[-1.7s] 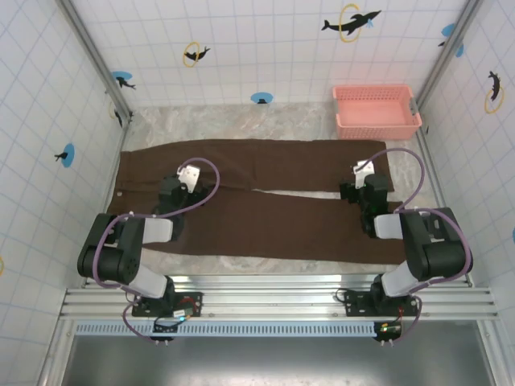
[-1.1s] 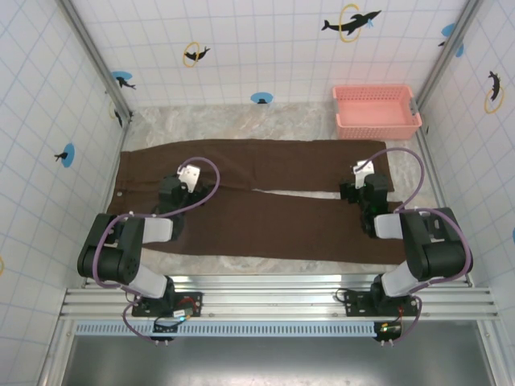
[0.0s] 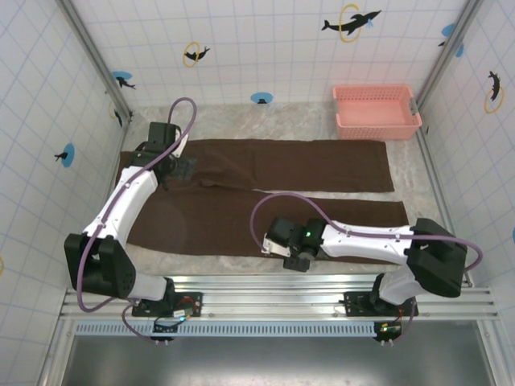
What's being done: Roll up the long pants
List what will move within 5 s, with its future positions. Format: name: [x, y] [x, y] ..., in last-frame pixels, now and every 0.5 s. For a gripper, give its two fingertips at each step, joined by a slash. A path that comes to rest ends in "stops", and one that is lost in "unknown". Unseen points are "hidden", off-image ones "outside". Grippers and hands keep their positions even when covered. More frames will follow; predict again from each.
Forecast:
brown long pants: [253, 200] [253, 197] [254, 194] [255, 191] [256, 188] [256, 185] [259, 179] [262, 170] [259, 165] stops
robot's left gripper: [158, 157]/[187, 167] [157, 157]/[186, 167] [171, 166]/[193, 176] [189, 191]/[208, 205] [197, 206]/[214, 222] [196, 218]/[203, 224] [193, 177]/[194, 177] [195, 142]/[195, 142] [196, 141]/[197, 142] [179, 120]/[194, 140] [151, 134]/[173, 151]
robot's right gripper: [292, 262]/[295, 242] [290, 255]/[291, 251] [288, 215]/[288, 215] [286, 200]/[286, 200] [289, 191]/[289, 191] [290, 185]/[290, 185] [295, 177]/[295, 177] [291, 149]/[291, 149] [285, 132]/[285, 132] [303, 149]/[317, 138] [291, 220]/[304, 210]

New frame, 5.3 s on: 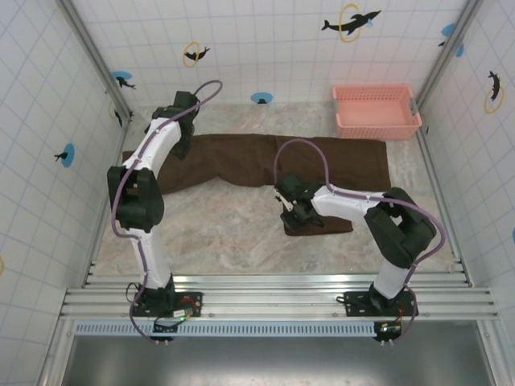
robot's left gripper: [152, 134]/[174, 152] [153, 138]/[176, 155] [154, 141]/[177, 157] [154, 141]/[177, 158] [155, 143]/[177, 160] [156, 147]/[177, 165] [137, 158]/[160, 173] [114, 171]/[141, 181] [117, 176]/[143, 184] [112, 167]/[137, 175] [109, 175]/[136, 179]
robot's right gripper: [289, 225]/[302, 217] [283, 225]/[298, 215] [280, 235]/[293, 228] [311, 213]/[313, 212] [385, 157]/[386, 157] [382, 127]/[383, 127] [391, 123]/[408, 121] [332, 162]/[348, 159] [318, 161]/[333, 159] [323, 170]/[337, 168] [334, 178]/[348, 176]

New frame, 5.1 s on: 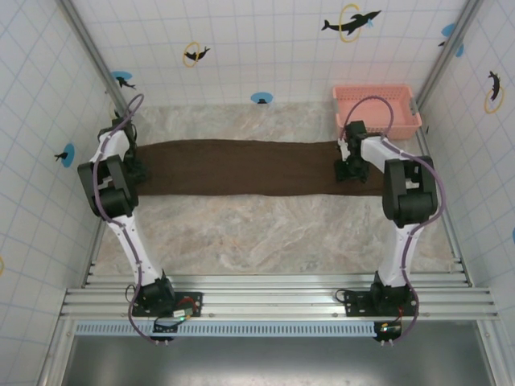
brown long pants: [259, 168] [260, 173] [262, 177] [262, 177] [262, 177] [262, 177] [263, 178] [274, 180] [304, 185] [295, 186] [274, 187]
robot's left gripper: [110, 179]/[137, 182] [109, 179]/[137, 182] [161, 156]/[186, 168] [172, 160]/[196, 171] [193, 163]/[216, 175] [206, 165]/[229, 177] [230, 175]/[251, 188] [250, 179]/[272, 189] [304, 188]/[326, 193] [255, 147]/[278, 144] [176, 187]/[198, 175]
robot's right gripper: [338, 180]/[351, 179] [360, 197]/[376, 198] [402, 197]/[421, 207] [398, 202]/[413, 214] [398, 194]/[410, 206] [398, 188]/[399, 189] [407, 171]/[408, 172] [413, 149]/[414, 151] [425, 114]/[426, 116] [356, 98]/[358, 99] [267, 125]/[268, 125]

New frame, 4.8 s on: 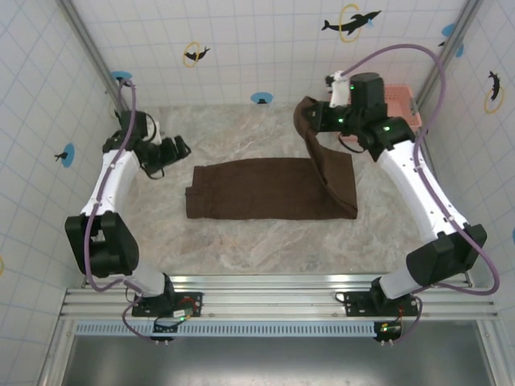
brown long pants: [279, 186] [267, 190] [265, 190] [265, 190] [265, 190] [266, 188] [268, 185] [273, 175] [276, 171] stops
robot's left gripper: [168, 162]/[190, 150] [176, 186]/[198, 175] [175, 183]/[197, 172] [182, 174]/[208, 171] [232, 193]/[256, 196] [234, 202]/[259, 206] [230, 182]/[255, 187] [254, 149]/[276, 149] [253, 143]/[275, 143] [208, 117]/[236, 127] [200, 158]/[227, 169]
robot's right gripper: [304, 112]/[306, 112] [232, 160]/[233, 160] [194, 199]/[206, 194] [272, 157]/[289, 154] [339, 187]/[358, 188] [327, 196]/[335, 198] [310, 221]/[314, 221] [266, 241]/[280, 239] [253, 234]/[271, 225] [301, 238]/[308, 215] [296, 239]/[298, 219]

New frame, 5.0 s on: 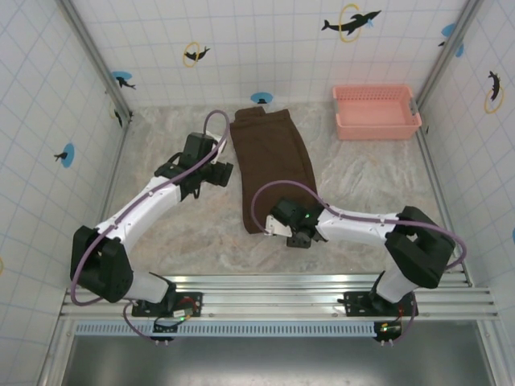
brown long pants: [275, 170] [271, 170] [263, 182] [263, 178] [263, 176] [265, 174] [267, 173] [266, 171] [266, 173] [262, 182] [258, 192]
robot's left gripper: [200, 158]/[227, 169] [200, 165]/[227, 176] [198, 169]/[225, 181] [202, 172]/[226, 183] [240, 200]/[241, 200] [244, 205]/[244, 205] [252, 198]/[252, 198] [242, 197]/[242, 197] [242, 197]/[242, 197] [241, 197]/[241, 197] [227, 198]/[231, 200]
robot's right gripper: [296, 238]/[298, 219] [284, 224]/[285, 223] [266, 234]/[266, 233] [266, 215]/[266, 215] [264, 210]/[264, 210] [265, 209]/[265, 209] [279, 206]/[283, 203] [288, 201]/[293, 188] [279, 233]/[279, 217] [273, 215]/[272, 205] [259, 222]/[259, 219]

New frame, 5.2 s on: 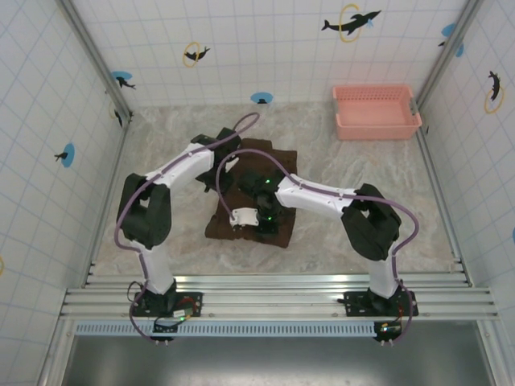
brown long pants: [256, 195] [254, 196] [254, 193] [254, 193] [255, 192] [255, 191] [254, 191] [253, 191] [248, 203] [243, 216] [236, 216]
robot's left gripper: [206, 182]/[222, 192] [196, 173]/[214, 184] [217, 186]/[228, 192] [229, 199]/[233, 202] [231, 195]/[235, 198] [232, 194]/[236, 197] [232, 194]/[236, 196] [231, 193]/[235, 196] [227, 193]/[231, 197] [201, 172]/[215, 185] [193, 174]/[208, 186]
robot's right gripper: [260, 238]/[260, 236] [253, 219]/[253, 218] [259, 219]/[260, 219] [260, 217]/[261, 217] [276, 202]/[280, 200] [284, 218]/[288, 204] [276, 238]/[278, 216] [260, 238]/[260, 220] [252, 220]/[251, 217] [246, 246]/[246, 243] [236, 232]/[237, 231]

